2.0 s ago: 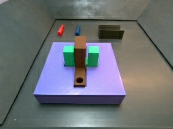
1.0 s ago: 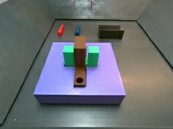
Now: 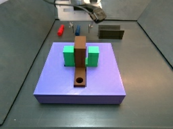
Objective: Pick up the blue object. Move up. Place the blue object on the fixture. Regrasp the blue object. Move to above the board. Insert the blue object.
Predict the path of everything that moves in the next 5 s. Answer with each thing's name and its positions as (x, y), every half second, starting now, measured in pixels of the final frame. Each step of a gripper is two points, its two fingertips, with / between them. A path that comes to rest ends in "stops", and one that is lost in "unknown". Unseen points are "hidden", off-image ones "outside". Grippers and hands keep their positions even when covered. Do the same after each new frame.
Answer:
blue peg: (78, 30) (78, 30) (78, 30) (79, 30) (79, 29) (78, 30) (80, 28) (79, 22) (86, 16) (94, 12) (102, 12)
gripper: (89, 32)/(73, 32) (88, 33)/(73, 33) (87, 34)/(72, 34) (82, 34)/(76, 34) (82, 33)/(76, 33) (82, 34)/(75, 33) (83, 33)/(76, 33) (82, 24)/(75, 24) (90, 17)/(82, 17) (99, 12)/(91, 12) (106, 11)/(98, 12)

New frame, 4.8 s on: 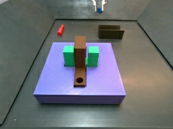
blue peg: (99, 11) (105, 13) (110, 17) (112, 23) (111, 26) stops
gripper: (103, 10)/(95, 11) (111, 12)/(102, 13) (115, 16)/(107, 16) (116, 21)/(108, 22) (115, 25)/(107, 26) (115, 25)/(107, 26) (115, 26)/(107, 27) (120, 20)/(101, 21) (123, 20)/(104, 19) (124, 17)/(105, 18) (126, 14)/(107, 15)

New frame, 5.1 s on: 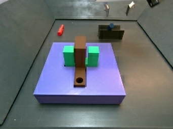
blue peg: (111, 27) (111, 27) (111, 27) (111, 27) (111, 27) (111, 27) hidden hidden hidden (112, 17) hidden
gripper: (127, 14)/(107, 15) (127, 17)/(109, 16) (123, 14)/(106, 17) (121, 18)/(104, 21) (120, 23)/(103, 26) (119, 25)/(102, 28) (114, 26)/(106, 27) (114, 26)/(106, 27) (113, 25)/(105, 26) (113, 26)/(105, 27) outside

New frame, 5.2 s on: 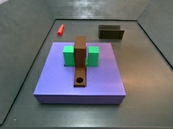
blue peg: hidden hidden hidden hidden hidden hidden (84, 20) (82, 45) (82, 56) (81, 60) (80, 64)
gripper: outside outside outside outside outside outside (94, 10)/(72, 10) (91, 40)/(71, 40) (90, 51)/(72, 52) (88, 56)/(71, 56) (86, 60)/(70, 60)

